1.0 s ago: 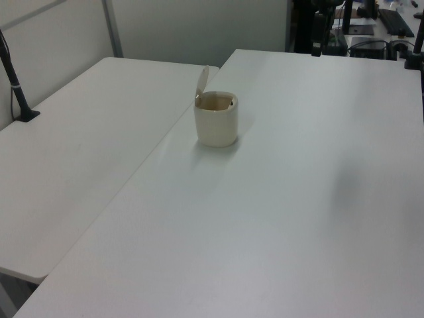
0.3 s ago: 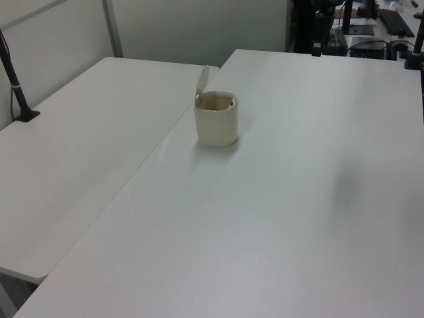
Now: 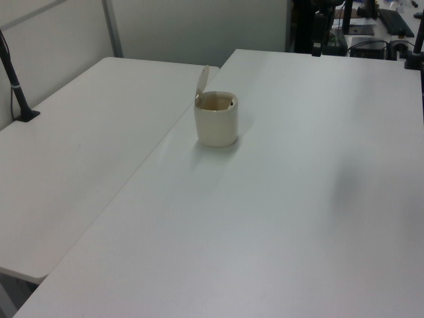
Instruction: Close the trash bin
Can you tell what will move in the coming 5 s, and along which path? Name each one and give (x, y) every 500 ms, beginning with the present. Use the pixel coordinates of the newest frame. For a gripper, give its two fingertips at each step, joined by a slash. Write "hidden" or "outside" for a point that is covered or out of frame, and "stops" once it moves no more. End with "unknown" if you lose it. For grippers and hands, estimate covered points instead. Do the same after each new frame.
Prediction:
cream trash bin lid: (202, 82) (202, 82) (202, 82) (202, 82) (202, 82) (202, 82) (202, 82) (204, 83) (208, 88) (212, 92) (216, 99)
gripper: (323, 45)/(316, 56) (314, 47)/(309, 59) (277, 50)/(272, 58) (235, 48)/(234, 47) (208, 49)/(208, 49) (200, 55)/(199, 55) (197, 66)/(197, 66) (202, 69)/(202, 69) (210, 73)/(210, 73) (218, 81)/(218, 81) (226, 96)/(226, 96)

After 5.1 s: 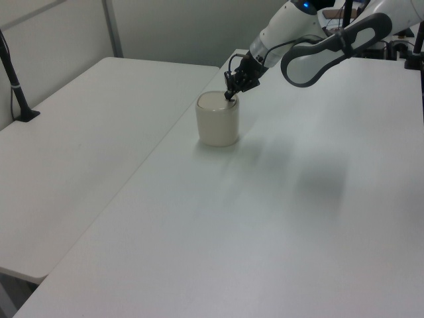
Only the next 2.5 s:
gripper: (227, 97)/(227, 97) (227, 98)/(227, 98) (247, 65)/(246, 65) (301, 49)/(281, 53) (326, 37)/(313, 48) (327, 35)/(322, 46)

